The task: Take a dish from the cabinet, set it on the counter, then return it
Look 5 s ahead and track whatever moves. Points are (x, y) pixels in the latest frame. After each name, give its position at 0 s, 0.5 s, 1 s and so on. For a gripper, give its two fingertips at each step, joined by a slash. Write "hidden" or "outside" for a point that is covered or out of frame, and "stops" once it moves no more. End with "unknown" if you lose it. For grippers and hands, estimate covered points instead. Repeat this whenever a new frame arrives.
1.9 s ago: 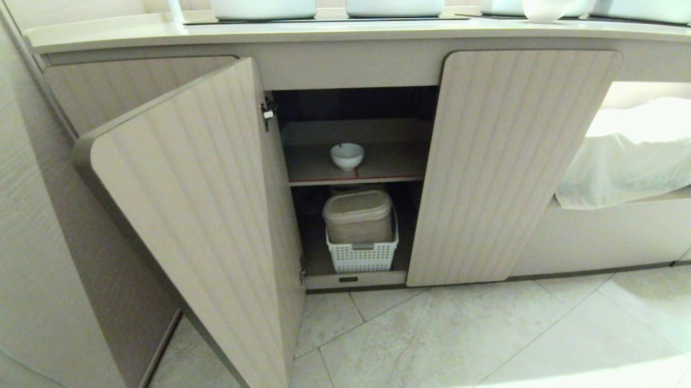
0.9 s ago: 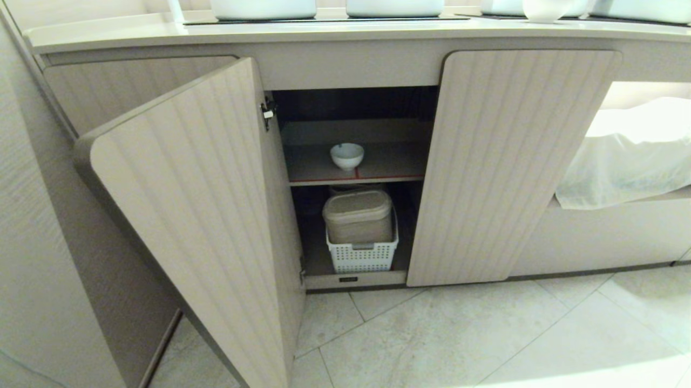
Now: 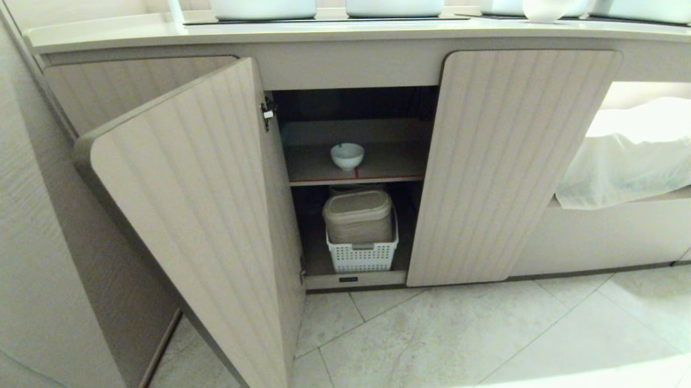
small white bowl: (347, 156) (347, 156) (347, 156) (343, 156) (332, 156) (309, 156) (280, 156) (261, 157) (249, 157) (244, 157) (241, 161)

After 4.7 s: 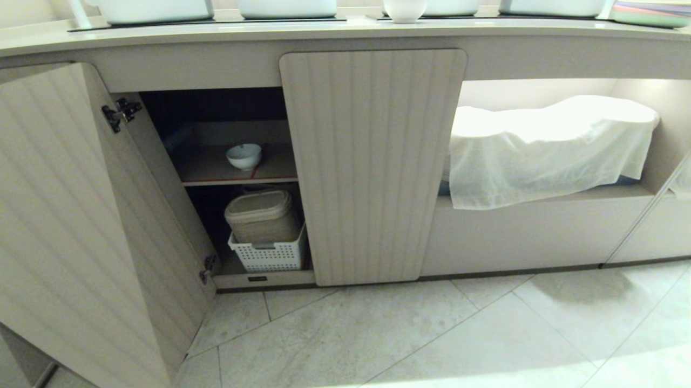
small white bowl: (244, 157) (239, 163) (228, 179) (214, 199) (210, 204) stops
robot's left gripper: outside outside outside outside outside outside outside outside outside (75, 369)/(78, 369) (130, 308)/(132, 308)

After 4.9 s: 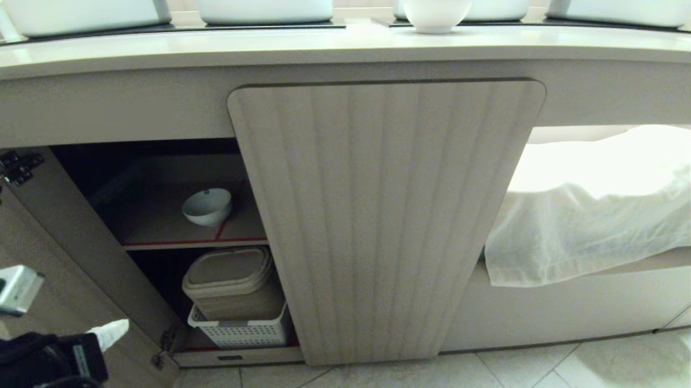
robot's left gripper: (116, 322)/(118, 322) (158, 269)/(159, 268) (182, 234)/(183, 234) (184, 213)/(186, 212) (178, 194)/(180, 194) (173, 195)/(175, 194) (175, 197)/(176, 197) (164, 199)/(185, 194) (154, 200)/(191, 192) (136, 201)/(179, 190) (141, 195)/(184, 184)

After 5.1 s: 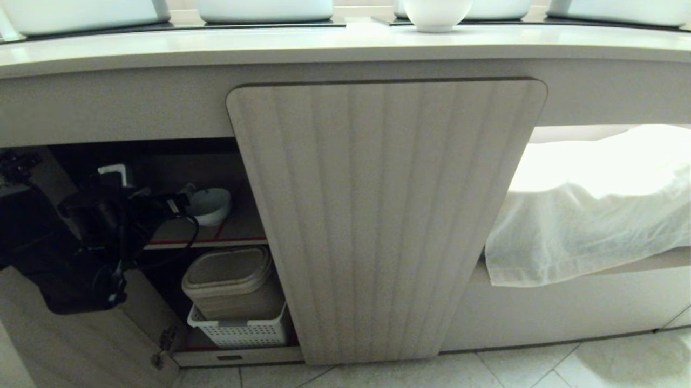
robot's left gripper: (142, 194)/(185, 183) (150, 194)/(193, 184) (153, 201)/(196, 190) (155, 199)/(197, 188) (154, 197)/(196, 186) (156, 197)/(197, 184) (155, 194)/(196, 180) (157, 195)/(198, 182) (154, 201)/(195, 187) (157, 200)/(198, 186) (163, 207)/(202, 191)

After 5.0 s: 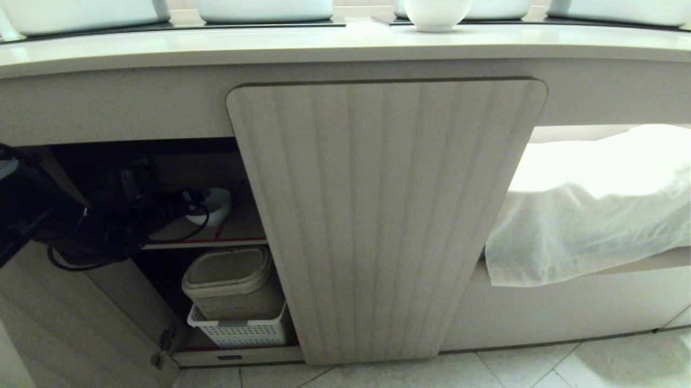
robot's left gripper: (163, 207)/(202, 191) (164, 212)/(203, 196) (165, 211)/(204, 194) (166, 214)/(205, 197) (161, 214)/(200, 197) (160, 215)/(200, 198) (161, 216)/(201, 199) (160, 220)/(200, 203) (159, 222)/(200, 207) (163, 222)/(204, 208) (165, 224)/(205, 210)

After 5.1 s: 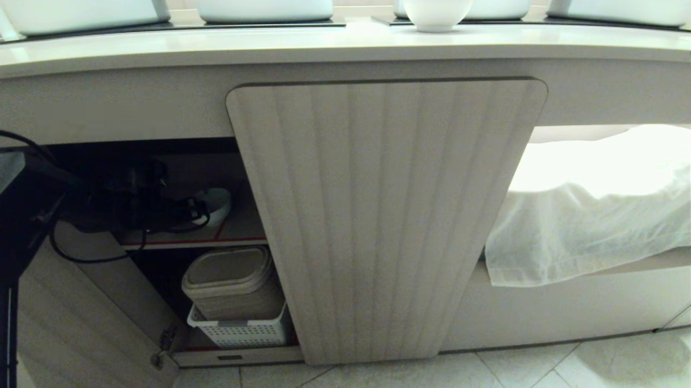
robot's left gripper: (165, 224)/(205, 210) (168, 218)/(208, 204) (168, 218)/(208, 204) (169, 220)/(209, 206) (168, 223)/(208, 208) (167, 221)/(207, 207) (177, 216)/(198, 208) (186, 210)/(188, 210) stops

